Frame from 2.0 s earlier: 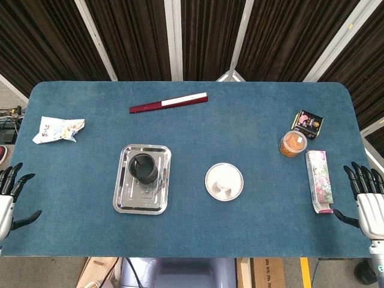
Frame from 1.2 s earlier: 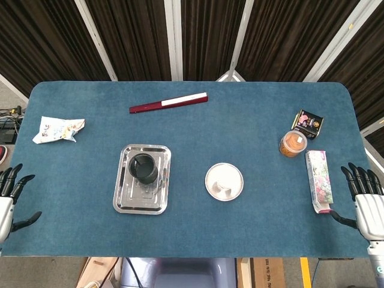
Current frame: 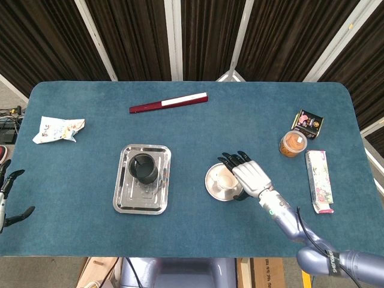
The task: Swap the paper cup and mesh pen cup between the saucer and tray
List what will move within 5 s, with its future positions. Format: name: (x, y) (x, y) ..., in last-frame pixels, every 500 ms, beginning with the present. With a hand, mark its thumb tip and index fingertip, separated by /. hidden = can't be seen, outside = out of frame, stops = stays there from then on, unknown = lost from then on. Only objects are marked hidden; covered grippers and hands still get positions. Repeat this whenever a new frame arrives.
white paper cup: (226, 179) (226, 181) (209, 173) (193, 166) stops
black mesh pen cup: (143, 169) (143, 169) (143, 169) (143, 169) (143, 169) (143, 169) (143, 169) (143, 169) (143, 169) (143, 170) (161, 180)
left robot hand: (34, 208)/(24, 171) (33, 208)/(23, 172) (30, 207)/(19, 171) (29, 205)/(17, 169) (26, 204)/(14, 168) (44, 203)/(38, 166) (89, 188)/(93, 148) (125, 181)/(134, 145) (147, 178)/(158, 149) (147, 180)/(156, 155) (157, 192)/(170, 165)
right robot hand: (234, 197)/(218, 158) (229, 196)/(218, 169) (211, 185)/(201, 161) (197, 175)/(185, 153) (198, 175)/(178, 138) (260, 193)/(256, 149) (302, 215)/(304, 171) (312, 212)/(319, 169) (315, 211)/(325, 168) stops

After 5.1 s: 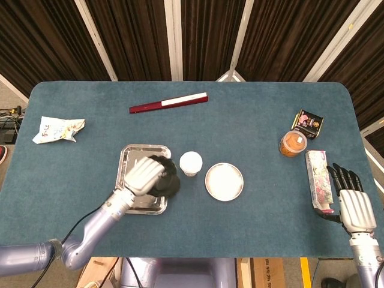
white paper cup: (191, 164) (191, 164) (191, 164) (191, 164) hidden (191, 164) (190, 163) (187, 164) (179, 159) (146, 159) (138, 164)
black mesh pen cup: (165, 183) (180, 198) (181, 197) hidden (181, 197) stops
left robot hand: (160, 195)/(173, 167) (181, 208)/(196, 184) (191, 208)/(208, 187) (191, 214)/(210, 187) (208, 185)/(224, 155) (202, 175)/(215, 144) (194, 174)/(208, 145) (187, 175)/(197, 153) (179, 168)/(189, 147) (147, 168)/(155, 147) (140, 176)/(152, 149)
right robot hand: (315, 209)/(328, 166) (319, 208)/(333, 165) (323, 207)/(338, 164) (323, 208)/(339, 164) (326, 205)/(342, 163) (329, 204)/(346, 163) (328, 205)/(344, 163) (326, 205)/(342, 164) (325, 206)/(340, 164) (322, 206)/(335, 165) (322, 208)/(335, 166)

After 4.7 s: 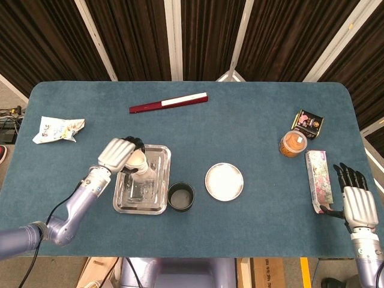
black mesh pen cup: (181, 197) (181, 197) (181, 197) (181, 197) (181, 197) (181, 197) (181, 198) (195, 187) (226, 177) (232, 176) (230, 176)
left robot hand: (137, 170)/(144, 149) (141, 181)/(157, 148) (96, 184)/(100, 144) (63, 193)/(57, 152) (54, 196)/(44, 156) (51, 194)/(38, 153) (49, 193)/(35, 152) (49, 192)/(34, 152) (50, 193)/(36, 153) stops
right robot hand: (320, 206)/(334, 165) (323, 209)/(336, 167) (297, 205)/(299, 162) (246, 210)/(233, 171) (207, 219)/(184, 183) (194, 218)/(171, 184) (188, 214)/(169, 184) (202, 201)/(185, 173) (233, 191)/(218, 162) (239, 190)/(223, 158) (253, 187)/(238, 148)

